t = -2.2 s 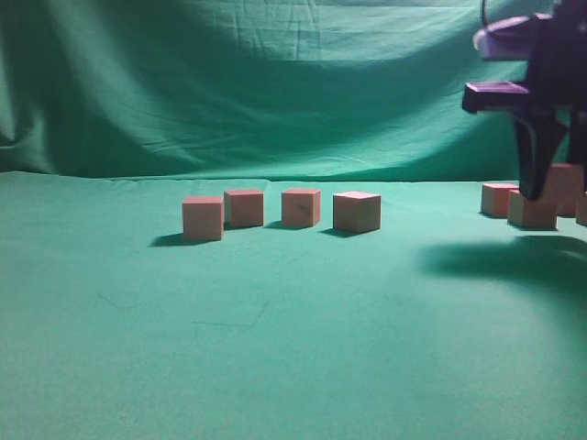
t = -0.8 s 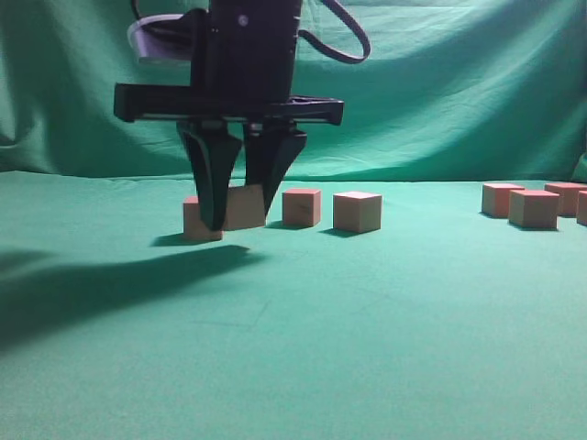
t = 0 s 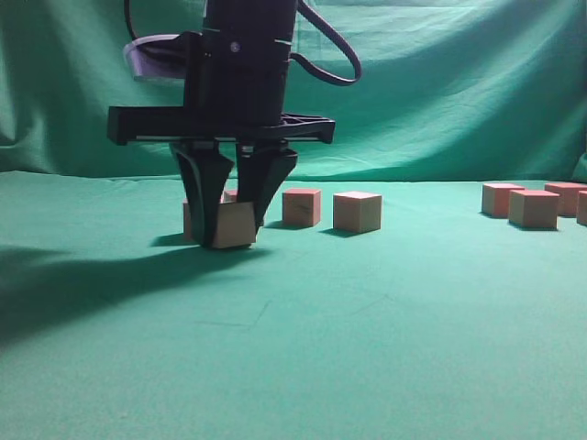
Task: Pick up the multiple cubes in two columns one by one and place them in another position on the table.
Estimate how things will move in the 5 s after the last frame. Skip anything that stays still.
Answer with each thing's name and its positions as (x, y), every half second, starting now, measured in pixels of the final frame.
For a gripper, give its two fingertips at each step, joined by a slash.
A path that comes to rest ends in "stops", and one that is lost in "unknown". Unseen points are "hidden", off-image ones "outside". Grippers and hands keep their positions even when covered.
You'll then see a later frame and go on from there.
pink cube: hidden hidden hidden hidden hidden hidden hidden hidden hidden (581, 95) (488, 131)
black robot gripper: (205, 245)/(249, 233) (193, 246)/(248, 233) (170, 254)/(276, 236) outside outside outside outside outside outside outside outside

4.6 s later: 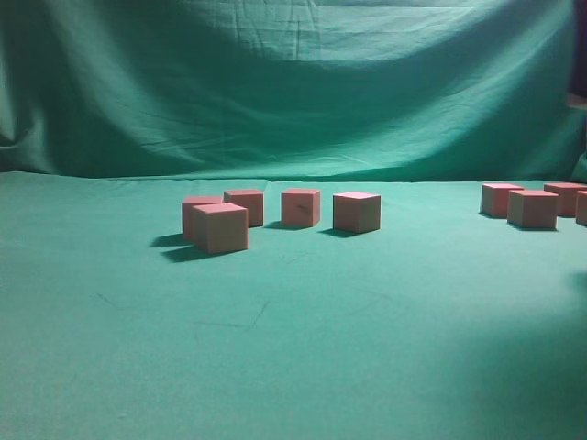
pink cube: (581, 95) (464, 140) (347, 185) (282, 204) (277, 210) (279, 227) (279, 234) stops
black robot gripper: outside outside (272, 219)/(312, 211) (264, 218)/(304, 208) (259, 225)/(298, 214) (262, 241)/(301, 230) (247, 246)/(310, 232) (218, 156)/(298, 158) (199, 67)/(281, 86) outside outside

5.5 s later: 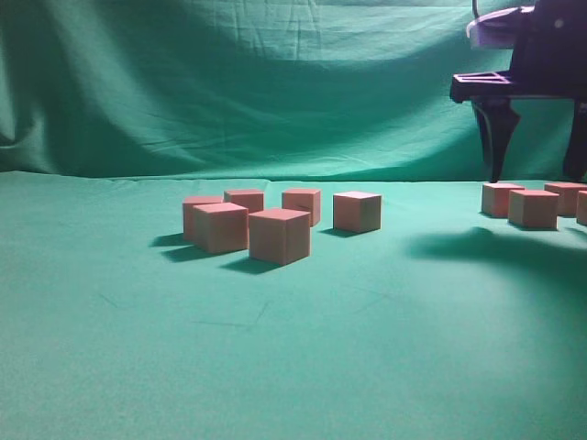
pink cube: (533, 209) (533, 209) (540, 104) (519, 24) (424, 112) (340, 198) (344, 220) (345, 242) (344, 246) stops
black robot gripper: (493, 181)/(573, 181) (507, 217)/(556, 211) (516, 116)/(565, 109) (491, 38)/(549, 25) (393, 128)/(453, 117) (306, 215)/(366, 205) (312, 237)/(368, 226) (312, 258)/(372, 246) (293, 246)/(396, 230) (334, 225)/(438, 209) (431, 196)/(497, 186)

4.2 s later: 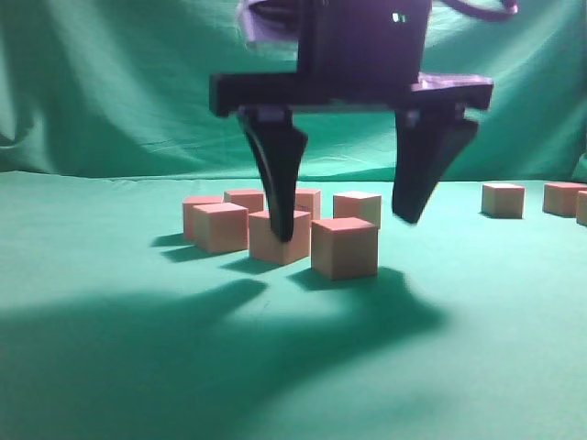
pink cube: (584, 208) (584, 208) (584, 208) (584, 208) (584, 208) (584, 208) hidden (581, 4) (469, 23) (342, 137) (346, 221)
black robot gripper: (283, 240)/(407, 222) (381, 211)/(466, 198) (478, 182)/(525, 174) (575, 153)/(585, 150) (572, 188)/(585, 186) (568, 213)/(585, 210) outside outside (405, 21)/(472, 20) (313, 144)/(379, 140) (324, 232)/(375, 216)

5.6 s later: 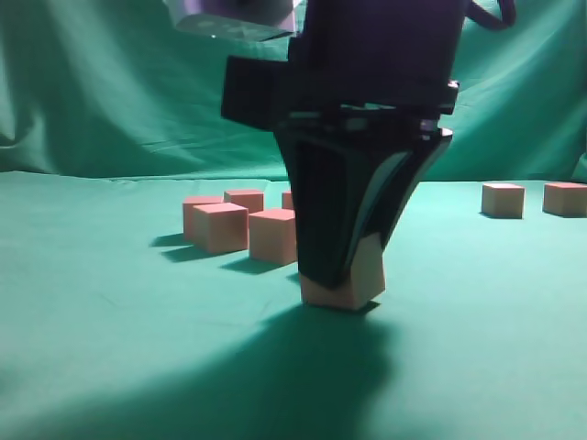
pink cube: (502, 200) (502, 200) (502, 200) (502, 200) (502, 200) (502, 200) (499, 195) (496, 190) (490, 151) (436, 33) (296, 74)
black robot gripper: (323, 285)/(367, 261) (326, 284)/(370, 261) (320, 303)/(400, 261) (339, 221)/(429, 172) (381, 60)/(447, 24) (539, 64)/(585, 52) (516, 109)/(557, 99) (492, 154)/(529, 145) (471, 153)/(505, 145) (460, 47)/(500, 37) outside

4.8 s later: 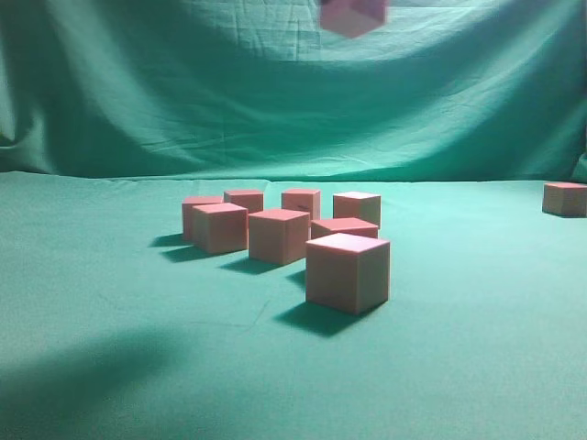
pink cube: (353, 11) (235, 142) (193, 212) (206, 244) (215, 271) (227, 283) stops
black robot gripper: outside (154, 174)/(227, 147) (146, 221)/(209, 195) (162, 255)/(219, 226) (170, 284)/(226, 252) (182, 302)/(238, 261) (130, 174)/(207, 155) (64, 16)/(168, 27) outside outside (535, 152)/(585, 148)

